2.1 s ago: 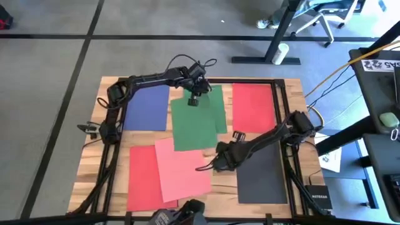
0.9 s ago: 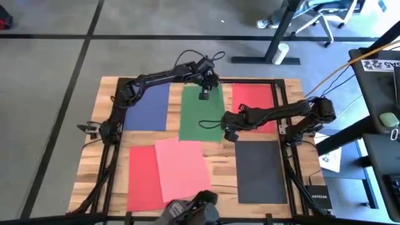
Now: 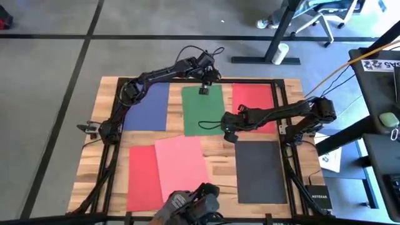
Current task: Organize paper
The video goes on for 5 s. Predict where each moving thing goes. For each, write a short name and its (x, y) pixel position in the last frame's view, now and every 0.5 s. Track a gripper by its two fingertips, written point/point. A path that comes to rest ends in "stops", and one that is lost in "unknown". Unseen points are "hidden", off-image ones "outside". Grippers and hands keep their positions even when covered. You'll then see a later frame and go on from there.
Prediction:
left gripper: (220, 83)/(216, 86) (217, 85)/(212, 88) (212, 88)/(205, 91) (201, 88)/(195, 91) (196, 85)/(189, 89) (195, 85)/(188, 88) (195, 84)/(188, 88) stops
right gripper: (223, 124)/(224, 132) (222, 123)/(223, 131) (224, 113)/(225, 121) (225, 101)/(227, 108) (225, 91)/(227, 98) (223, 88)/(224, 94) (222, 86)/(223, 92) (221, 86)/(223, 92) (221, 86)/(223, 92) (216, 91)/(218, 96) (206, 101)/(207, 105)

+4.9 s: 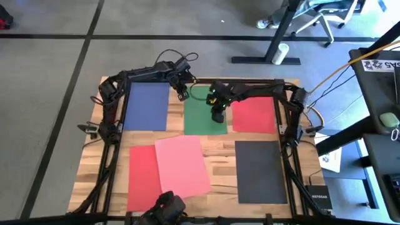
pink paper sheet: (181, 167) (181, 167) (181, 167) (181, 167) (181, 168) (181, 168) (181, 168) (184, 171) (187, 174) (196, 170) (201, 169)
left gripper: (195, 81)/(191, 84) (188, 92)/(186, 94) (186, 108)/(184, 110) (185, 115)/(183, 117) (185, 122)/(183, 124) (185, 126)/(183, 128) (180, 129)/(179, 131) (177, 134)/(175, 136) (173, 138)/(172, 140) (172, 141)/(171, 143) (172, 141)/(171, 143)
right gripper: (207, 101)/(208, 105) (205, 101)/(207, 105) (206, 98)/(208, 102) (205, 99)/(206, 102) (204, 99)/(205, 103) (204, 99)/(205, 102) (197, 129)/(199, 133) (197, 145)/(199, 149) (200, 155)/(201, 159) (206, 158)/(207, 161) (210, 161)/(211, 164)

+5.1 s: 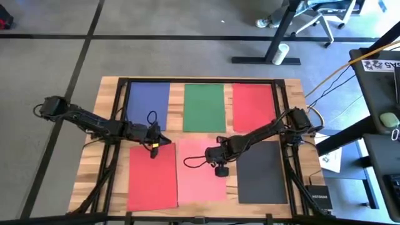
left gripper: (172, 141)/(171, 143) (172, 141)/(171, 143) (168, 144)/(167, 147) (165, 144)/(164, 149) (166, 139)/(165, 147) (167, 140)/(166, 146) (168, 140)/(167, 144) (170, 139)/(169, 144) (171, 138)/(170, 143) stops

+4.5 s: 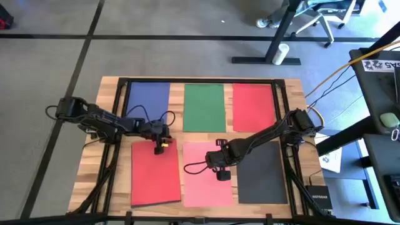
red paper sheet: (155, 172) (156, 171) (158, 170) (161, 168) (162, 168) (164, 168) (166, 169) (165, 170) (164, 171) (167, 171) (172, 168)
right gripper: (213, 166)/(214, 169) (209, 164)/(211, 168) (201, 158)/(203, 162) (183, 139)/(185, 144) (179, 139)/(181, 143) (178, 137)/(180, 141) (177, 136)/(179, 140) (178, 138)/(179, 142) (178, 140)/(179, 144) (179, 139)/(179, 142) (182, 136)/(182, 138)

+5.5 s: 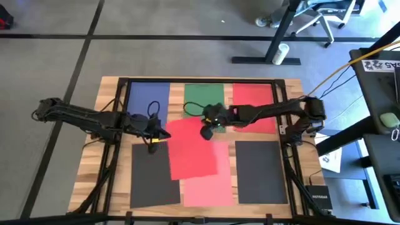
red paper sheet: (190, 148) (226, 130) (245, 115) (253, 107) (256, 105) (252, 108) stops
right gripper: (201, 120)/(202, 122) (230, 105)/(231, 107) (244, 91)/(245, 93) (250, 84)/(250, 86) (252, 83)/(252, 85) (250, 87)/(251, 91) (237, 89)/(239, 95) (222, 90)/(225, 95) (217, 88)/(220, 93) (217, 88)/(219, 92) (218, 85)/(220, 89)

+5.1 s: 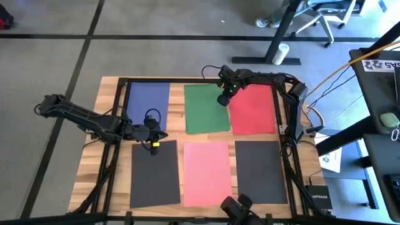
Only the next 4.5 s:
right gripper: (218, 84)/(221, 88) (220, 83)/(222, 88) (220, 83)/(223, 87) (221, 82)/(223, 86) (221, 81)/(223, 86) (223, 77)/(226, 83) stops

